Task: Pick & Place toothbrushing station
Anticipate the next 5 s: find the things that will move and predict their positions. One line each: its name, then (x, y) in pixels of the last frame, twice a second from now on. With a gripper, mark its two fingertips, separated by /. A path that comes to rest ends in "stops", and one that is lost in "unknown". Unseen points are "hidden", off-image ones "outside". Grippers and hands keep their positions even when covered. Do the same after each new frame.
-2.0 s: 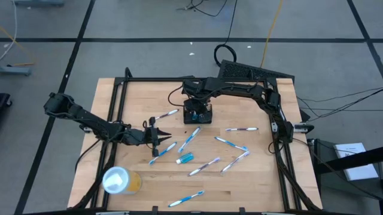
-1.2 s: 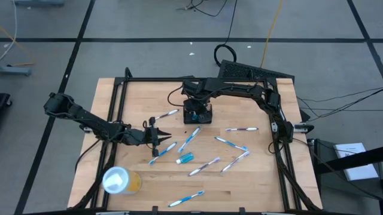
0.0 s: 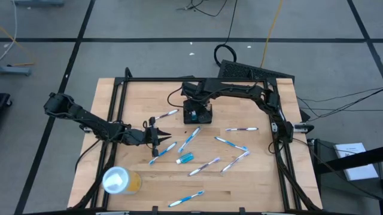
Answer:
small teal mouthwash bottle: (186, 158) (186, 158) (186, 158) (186, 158) (186, 158) (186, 158) (189, 159) (193, 161) (188, 155) (186, 150) (187, 150)
robot's left gripper: (171, 134)/(172, 137) (171, 134)/(172, 136) (171, 143)/(171, 145) (177, 160)/(177, 162) (173, 153)/(174, 157) (176, 156)/(176, 160) (189, 166)/(189, 170) (192, 159)/(192, 163) (185, 151)/(183, 155) (181, 149)/(180, 153) (185, 148)/(184, 151)
robot's right gripper: (198, 113)/(196, 109) (197, 111)/(195, 105) (203, 154)/(201, 148) (212, 168)/(210, 162) (210, 171)/(209, 165) (212, 171)/(211, 165) (215, 171)/(213, 165) (218, 176)/(217, 170) (219, 175)/(218, 169) (219, 175)/(218, 169) (220, 170)/(219, 164)

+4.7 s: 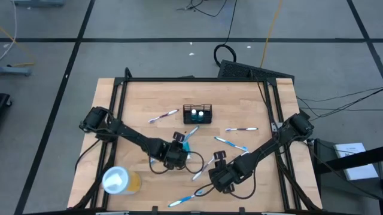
small teal mouthwash bottle: (186, 150) (188, 150) (189, 150) (191, 150) (191, 150) (191, 150) (191, 150) (192, 149) (193, 146) (189, 143) (180, 138)
robot's left gripper: (183, 147)/(181, 150) (186, 152)/(184, 155) (188, 155)/(187, 158) (192, 155)/(191, 159) (188, 149)/(186, 153) (189, 143)/(185, 151) (190, 143)/(187, 150) (189, 145)/(187, 149) (189, 142)/(188, 146) (189, 141)/(189, 145) (180, 137)/(180, 140)
robot's right gripper: (217, 174)/(216, 169) (220, 168)/(220, 162) (218, 167)/(218, 162) (218, 168)/(218, 162) (219, 169)/(219, 163) (220, 170)/(219, 164) (220, 170)/(219, 164) (220, 170)/(219, 164) (220, 170)/(219, 164) (220, 171)/(219, 165) (213, 167)/(212, 161)

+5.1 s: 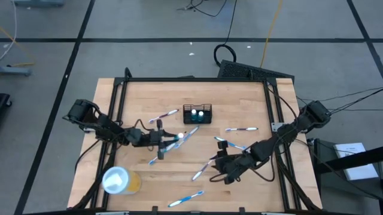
robot's right gripper: (210, 166)/(209, 160) (195, 145)/(195, 139) (189, 138)/(188, 129) (186, 140)/(183, 130) (184, 139)/(182, 130) stops

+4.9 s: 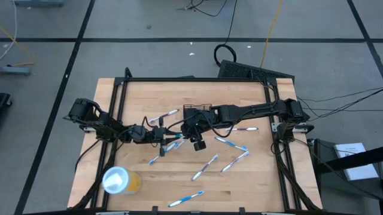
small teal mouthwash bottle: (180, 136) (180, 136) (180, 136) (180, 136) (180, 136) (180, 136) hidden hidden hidden hidden (199, 107)
robot's right gripper: (183, 138)/(181, 131) (183, 137)/(181, 130) (183, 136)/(182, 130) (183, 136)/(181, 133) (183, 138)/(181, 132) (183, 136)/(182, 132) (184, 136)/(183, 132) (186, 134)/(185, 130) (192, 119)/(191, 115) (199, 104)/(199, 101) (200, 104)/(200, 101)

